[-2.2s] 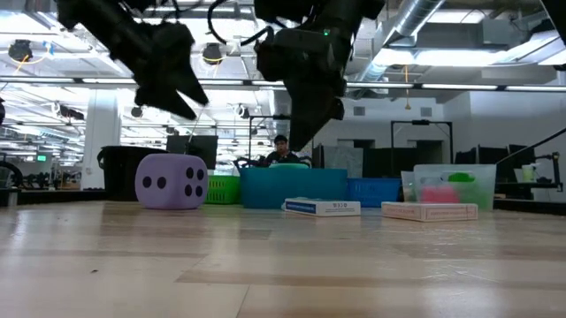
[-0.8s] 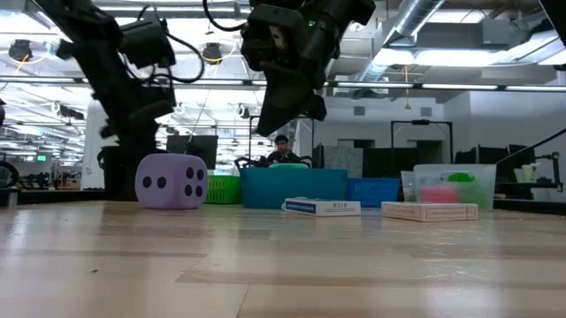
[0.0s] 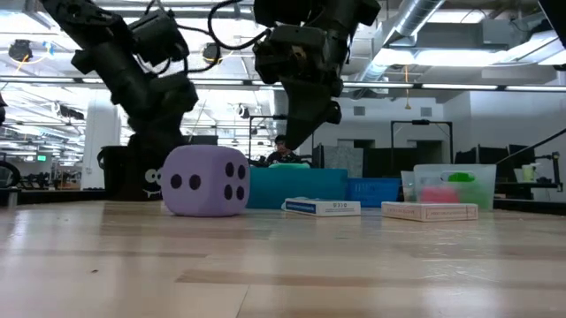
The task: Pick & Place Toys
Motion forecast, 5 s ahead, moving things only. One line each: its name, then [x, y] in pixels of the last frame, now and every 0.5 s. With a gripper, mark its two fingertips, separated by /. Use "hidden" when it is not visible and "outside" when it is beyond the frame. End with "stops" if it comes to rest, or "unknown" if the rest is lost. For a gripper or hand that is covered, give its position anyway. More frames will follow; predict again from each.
robot's left gripper: [191, 164]/[191, 164] [184, 158]/[184, 158] [121, 188]/[121, 188] [136, 165]/[136, 165] [145, 152]/[145, 152] [147, 151]/[147, 151] stops
robot's right gripper: [289, 148]/[289, 148] [295, 150]/[295, 150] [297, 140]/[297, 140] [299, 134]/[302, 137] [286, 125]/[297, 140] [248, 68]/[275, 131] [198, 29]/[221, 100] [198, 27]/[217, 99] [206, 52]/[223, 110] [212, 58]/[227, 114] [239, 84]/[247, 118]

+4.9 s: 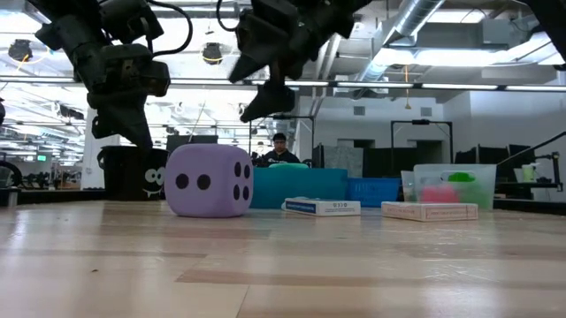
purple foam die: [209, 180] [209, 180] [219, 180] [232, 180] [237, 180] stops
robot's left gripper: [150, 149]/[150, 149] [153, 147]/[153, 147] [172, 179]/[172, 179] [214, 168]/[214, 168] [205, 187]/[205, 187] [211, 149]/[211, 149] [209, 110]/[209, 110] [205, 115]/[205, 115] [205, 114]/[205, 114] [205, 114]/[205, 114] [201, 120]/[201, 120]
robot's right gripper: [231, 81]/[241, 120] [224, 61]/[232, 98] [214, 52]/[228, 93] [258, 74]/[269, 112] [246, 59]/[259, 99] [227, 85]/[253, 120] [229, 119]/[260, 144] [221, 110]/[253, 143] [222, 112]/[252, 143] [202, 100]/[236, 135] [203, 110]/[238, 138]

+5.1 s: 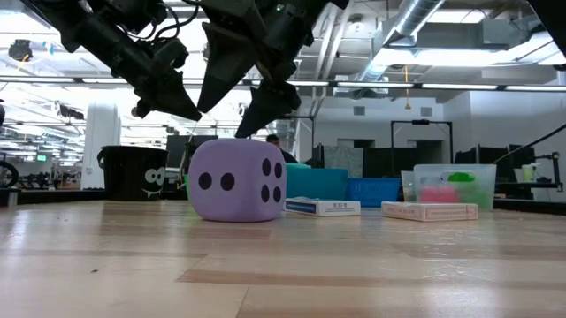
robot's right gripper: [203, 110]/[238, 138] [229, 140]/[260, 159] [240, 141]/[267, 165] [242, 139]/[265, 165] [236, 141]/[260, 163] [229, 142]/[252, 162] [225, 142]/[249, 160] [242, 116]/[261, 132] [244, 107]/[268, 131] [247, 109]/[273, 133] [247, 135]/[274, 157]

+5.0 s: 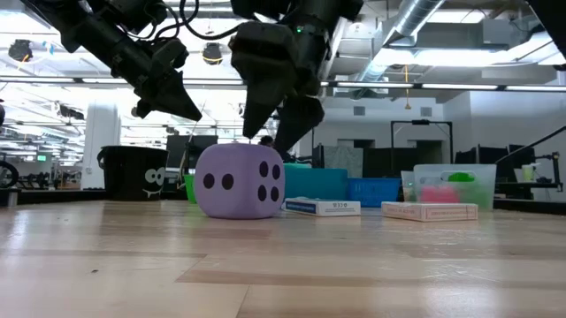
purple foam die: [239, 181] [237, 181] [237, 181] [240, 179] [240, 179] [218, 128] [256, 127] [272, 137] [288, 148] [281, 150] [269, 164]
robot's left gripper: [201, 119]/[201, 119] [201, 119]/[201, 119] [201, 119]/[201, 119] [201, 119]/[201, 119] [201, 119]/[201, 119] [201, 119]/[201, 119] [200, 121]/[200, 121] [190, 131]/[190, 131] stops
robot's right gripper: [247, 135]/[274, 157] [245, 144]/[277, 163] [242, 148]/[275, 167] [238, 155]/[271, 173] [241, 156]/[269, 173] [224, 103]/[248, 126] [261, 109]/[278, 119] [290, 130]/[302, 133] [295, 141]/[303, 140] [300, 140]/[303, 146] [305, 147]/[313, 145]

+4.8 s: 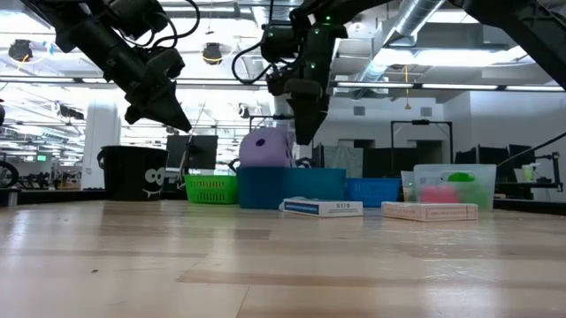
purple foam die: [266, 153] [273, 180] [281, 184] [281, 184] [281, 184] [281, 184] [281, 184] [283, 184] stops
robot's left gripper: [190, 130]/[190, 130] [190, 130]/[190, 130] [191, 128]/[191, 128] [196, 122]/[197, 119] [228, 136]/[235, 119] [255, 160]/[261, 146] [267, 164]/[275, 154] [285, 195]/[295, 189] [275, 200]/[284, 197] [274, 203]/[283, 200] [279, 199]/[288, 195]
robot's right gripper: [299, 145]/[306, 146] [298, 135]/[305, 138] [269, 81]/[286, 89] [259, 45]/[281, 58] [301, 29]/[329, 34] [352, 65]/[378, 72] [393, 88]/[410, 115] [401, 104]/[412, 122] stops

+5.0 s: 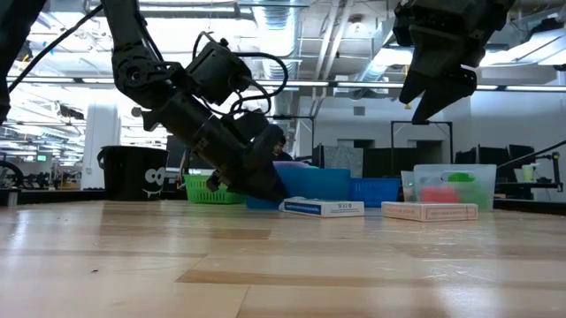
blue and white card box: [324, 208] [324, 208] [325, 208] [328, 197] [302, 141] [280, 76] [280, 30] [283, 14] [271, 12] [263, 8] [264, 5]
robot's left gripper: [279, 199]/[288, 195] [279, 205]/[288, 202] [286, 209]/[293, 207] [292, 204]/[292, 204] [289, 113]/[289, 113] [275, 37]/[275, 37] outside outside outside stops
robot's right gripper: [401, 104]/[414, 123] [400, 103]/[413, 123] [399, 102]/[413, 123] [402, 104]/[415, 124] [390, 89]/[402, 112] [335, 28]/[343, 61] [320, 11]/[327, 42] outside/[316, 21] outside/[287, 16] outside/[292, 27] outside/[287, 19]

